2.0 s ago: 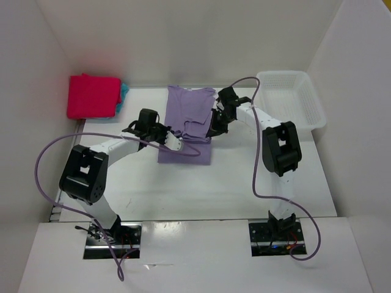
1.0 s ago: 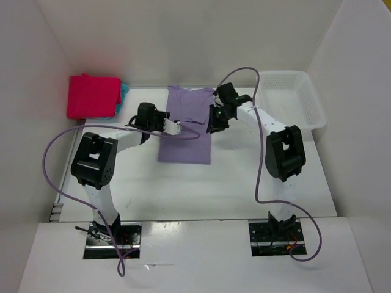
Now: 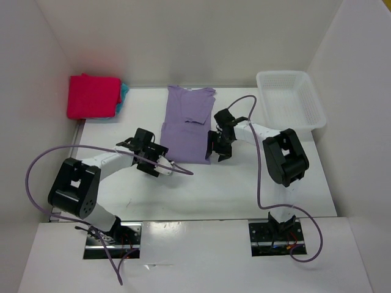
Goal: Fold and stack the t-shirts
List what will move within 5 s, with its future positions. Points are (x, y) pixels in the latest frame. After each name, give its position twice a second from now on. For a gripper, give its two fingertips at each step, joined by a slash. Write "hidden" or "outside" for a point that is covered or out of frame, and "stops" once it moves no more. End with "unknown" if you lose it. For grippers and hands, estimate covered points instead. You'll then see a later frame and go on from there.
purple t-shirt: (188, 126) (188, 126) (188, 126) (188, 126) (188, 126) (188, 134) (190, 152) (191, 161) (190, 156) (192, 151) (194, 145)
robot's left gripper: (157, 151)/(151, 166) (163, 150)/(159, 159) (162, 156)/(162, 156) (165, 150)/(158, 162) (164, 158)/(161, 162) (164, 163)/(164, 163) (159, 190)/(159, 190) (166, 177)/(166, 177) (170, 143)/(170, 143) (174, 129)/(174, 129) (175, 125)/(175, 125)
robot's right gripper: (206, 158)/(217, 160) (203, 159)/(215, 162) (204, 163)/(204, 163) (204, 163)/(204, 163) (204, 163)/(204, 163) (205, 164)/(205, 164) (205, 194)/(205, 194) (207, 199)/(207, 199) (214, 161)/(214, 161) (215, 141)/(215, 141) (211, 129)/(211, 130)

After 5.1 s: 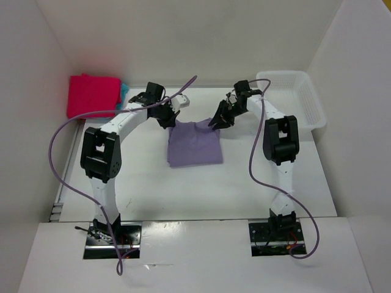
purple t-shirt: (195, 143) (192, 141) (191, 139) (191, 139) (191, 139) (194, 139) (178, 131) (153, 119) (133, 103) (106, 92) (108, 95)
robot's left gripper: (175, 126)/(175, 126) (171, 123)/(171, 123) (167, 119)/(169, 120) (158, 110)/(166, 117) (163, 128)/(174, 135) (172, 137)/(181, 140) (179, 141)/(179, 141) (143, 110)/(143, 110) (116, 86)/(116, 86) (90, 75)/(90, 75) (76, 83)/(85, 88)
robot's right gripper: (209, 126)/(212, 129) (213, 119)/(213, 119) (208, 123)/(208, 123) (213, 112)/(214, 112) (213, 121)/(220, 122) (225, 131)/(232, 133) (230, 124)/(237, 126) (232, 118)/(239, 120) (232, 120)/(240, 122) (231, 121)/(239, 123) (225, 121)/(233, 122)

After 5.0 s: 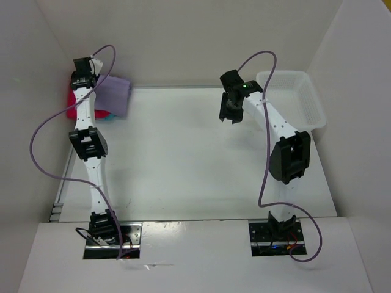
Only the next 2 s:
robot's left gripper: (74, 84)/(84, 89) (63, 84)/(75, 88) (117, 51)/(130, 60) (193, 157)/(196, 172) (199, 185)/(197, 204)
robot's right gripper: (223, 121)/(232, 122) (219, 124)/(230, 125) (231, 136)/(252, 140) (245, 145)/(263, 154) (239, 152)/(255, 162)

